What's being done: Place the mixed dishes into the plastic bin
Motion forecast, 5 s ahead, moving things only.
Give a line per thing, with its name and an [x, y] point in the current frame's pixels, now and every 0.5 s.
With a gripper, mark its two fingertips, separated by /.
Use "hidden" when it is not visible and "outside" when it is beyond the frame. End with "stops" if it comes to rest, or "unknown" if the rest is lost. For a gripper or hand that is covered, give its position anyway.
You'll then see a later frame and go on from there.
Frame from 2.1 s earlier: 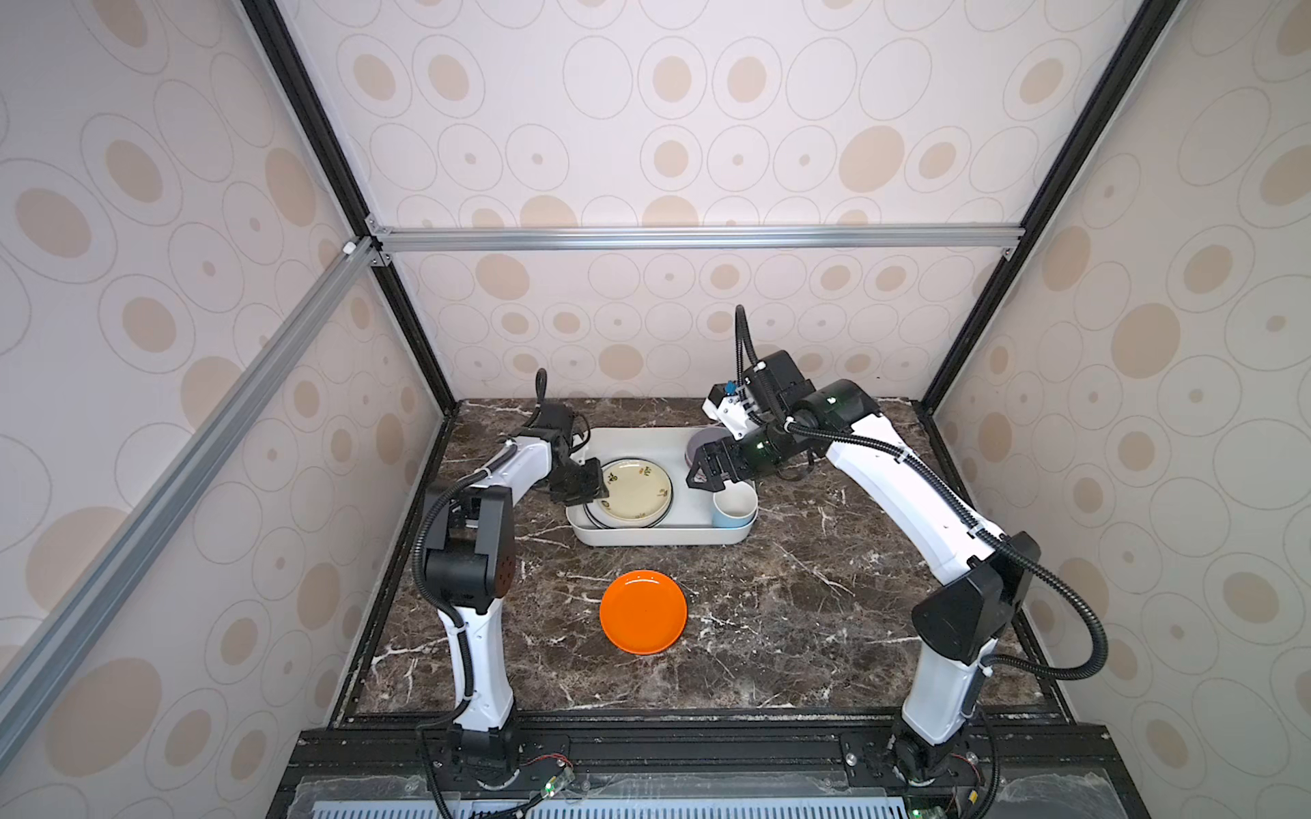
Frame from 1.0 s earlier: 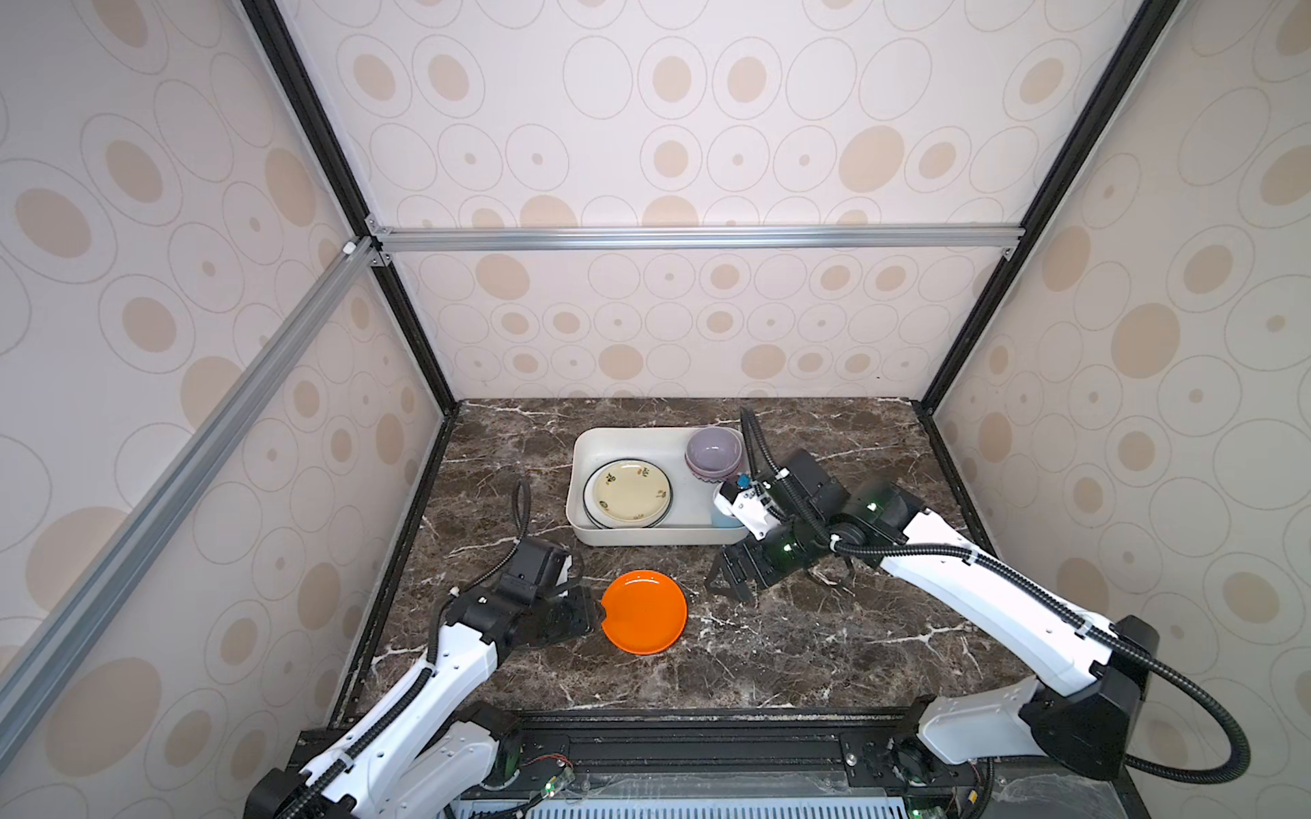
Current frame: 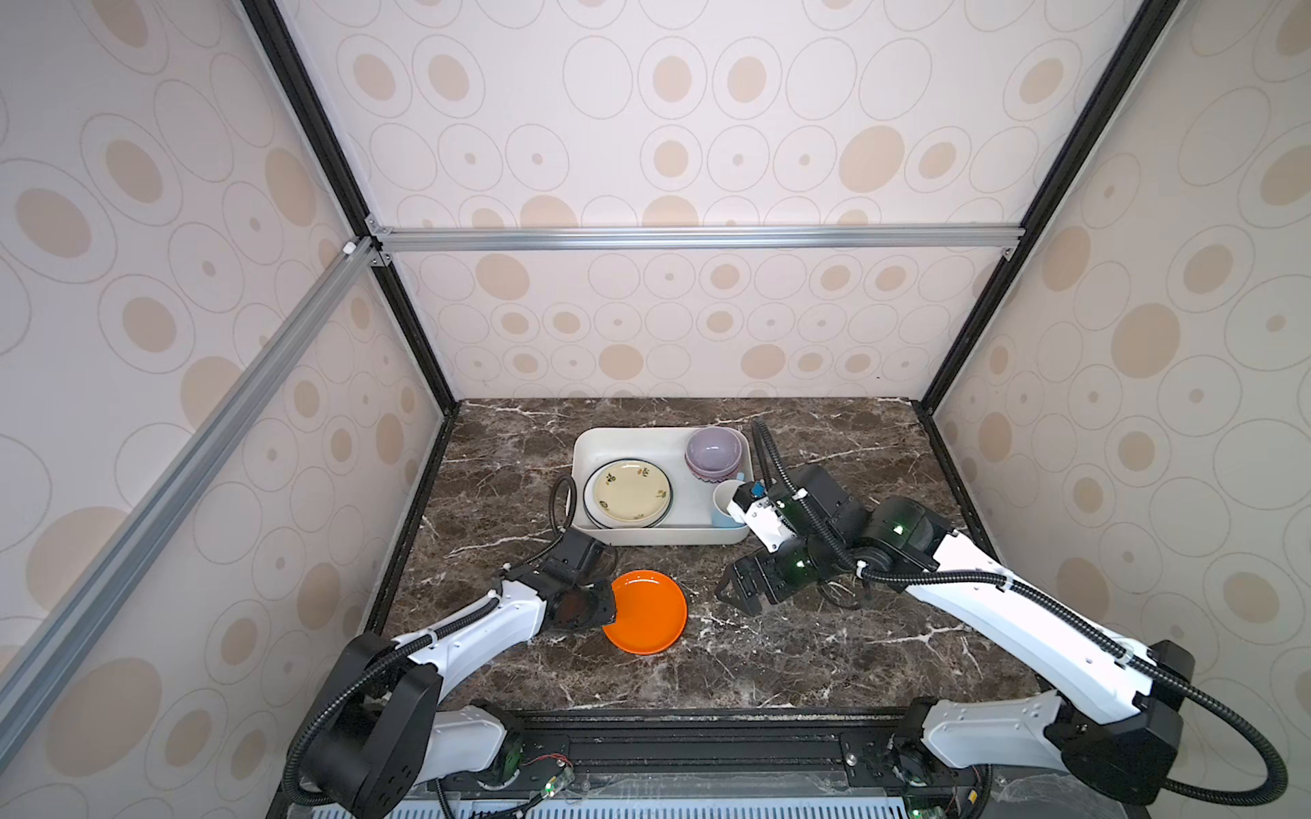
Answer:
orange plate: [643, 612] [646, 599] [639, 599] [642, 537] [631, 500] [630, 479] [632, 482] stops
robot's left gripper: [594, 615]/[614, 609] [610, 594]/[613, 594] [601, 595]/[603, 595] [605, 528]/[607, 528] [585, 486]/[587, 485] [599, 468]/[600, 467] [600, 477]/[601, 477] [584, 484]/[605, 479] [576, 524]/[593, 520] [594, 632]/[622, 624] [600, 633]/[625, 624]
robot's right gripper: [715, 593]/[758, 569] [715, 594]/[757, 569] [703, 581]/[746, 557] [687, 558]/[728, 534] [687, 531]/[729, 510] [697, 496]/[740, 482] [697, 486]/[740, 475] [696, 494]/[738, 483] [703, 528]/[745, 513] [704, 588]/[744, 566] [728, 600]/[769, 576]

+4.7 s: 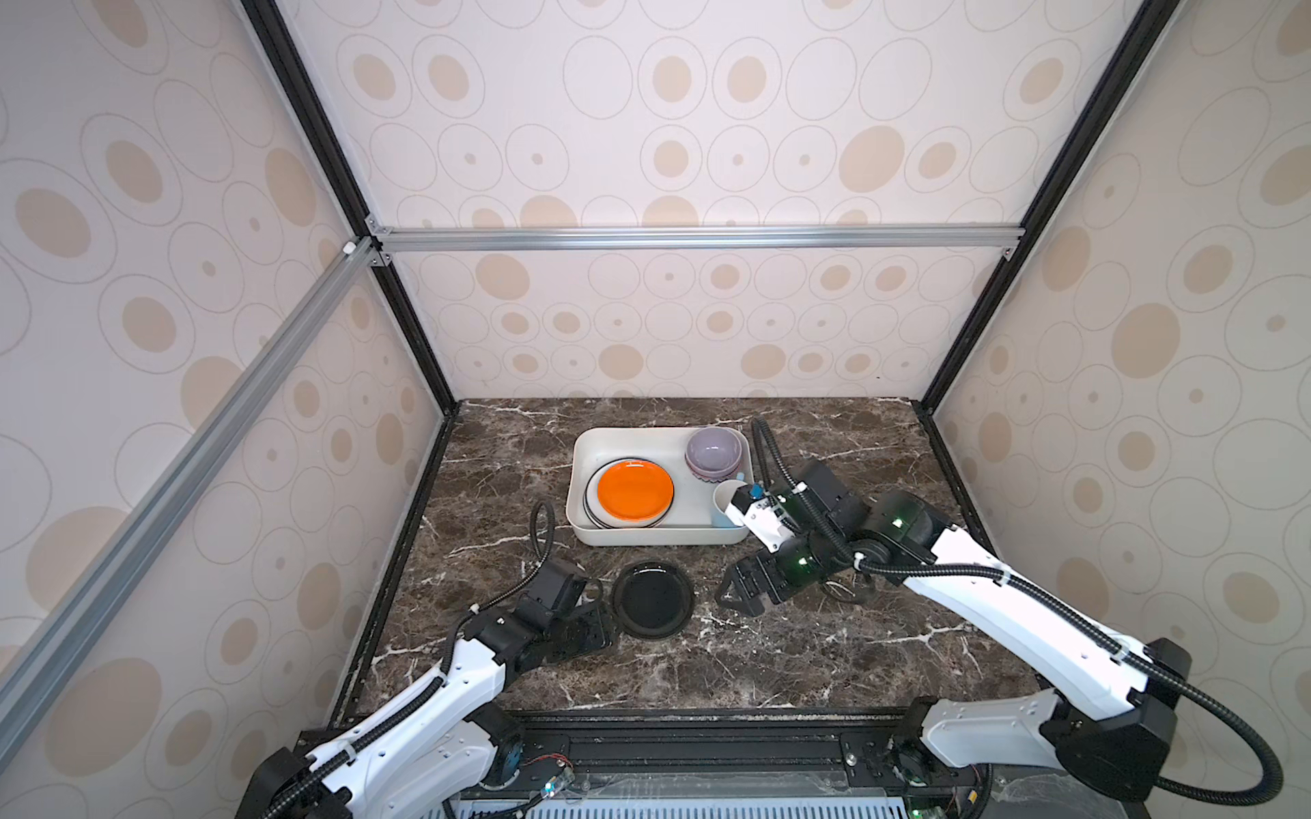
black plate: [653, 598] [653, 598] [662, 598] [673, 575] [665, 521] [631, 485] stops
robot's left gripper: [594, 637]/[621, 627] [605, 625]/[629, 617] [618, 615]/[634, 610] [635, 589]/[637, 589] [625, 509]/[626, 509] [595, 482]/[597, 482] [596, 481]/[597, 481] [597, 486]/[602, 484] [595, 498]/[610, 493] [572, 463]/[613, 452] [478, 460]/[531, 446]
robot's right gripper: [714, 599]/[754, 576] [728, 595]/[770, 571] [727, 585]/[770, 564] [716, 550]/[758, 534] [694, 515]/[735, 502] [681, 486]/[723, 475] [676, 461]/[718, 454] [680, 459]/[723, 452] [683, 477]/[727, 470] [691, 474]/[735, 466] [775, 497]/[826, 491]

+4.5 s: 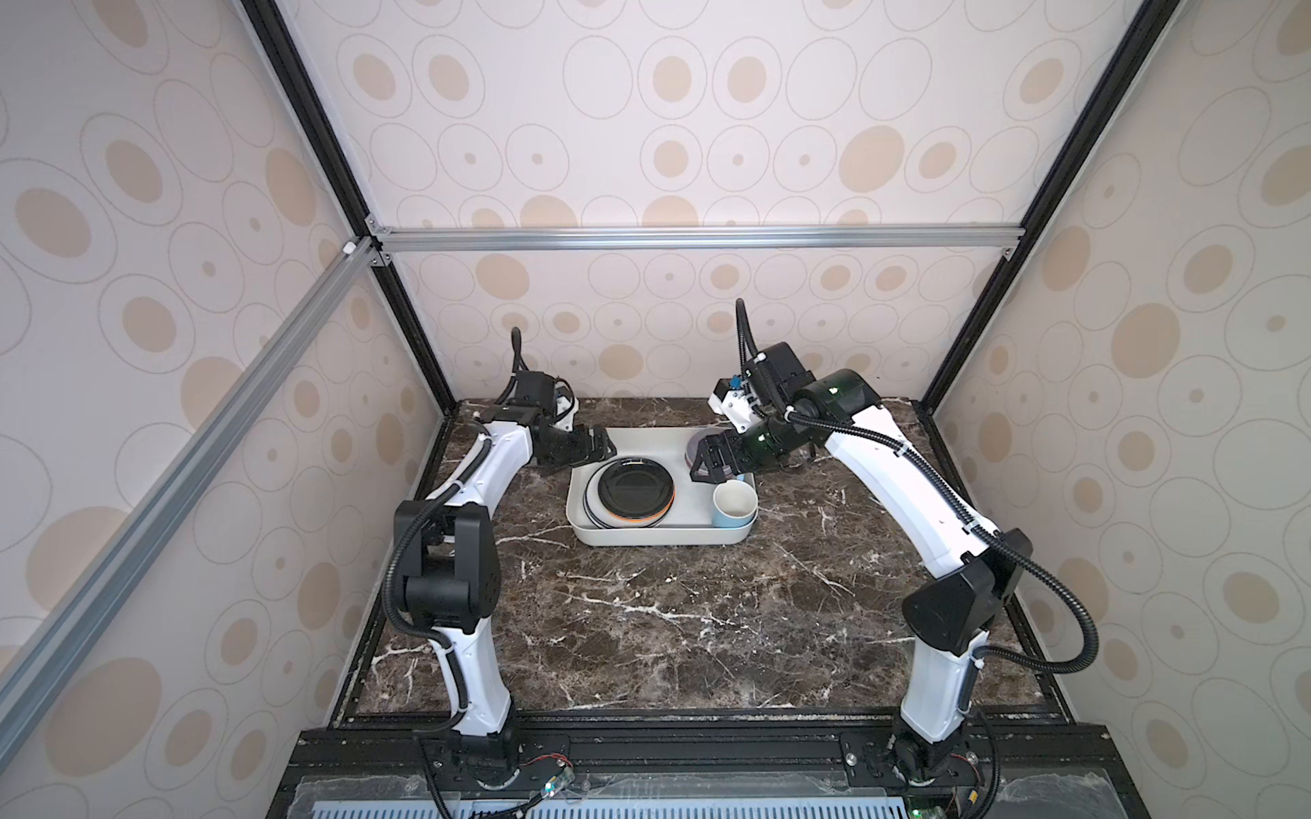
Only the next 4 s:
robot's left gripper: [572, 463]/[613, 452] [478, 460]/[531, 446] [459, 526]/[514, 511] [457, 534]/[512, 520] [470, 528]/[523, 518] [496, 517]/[548, 514] stops
robot's right gripper: [691, 474]/[735, 466] [775, 497]/[826, 491] [836, 549]/[891, 550] [850, 537]/[906, 541] [854, 523]/[906, 530] [842, 512]/[892, 516] stops

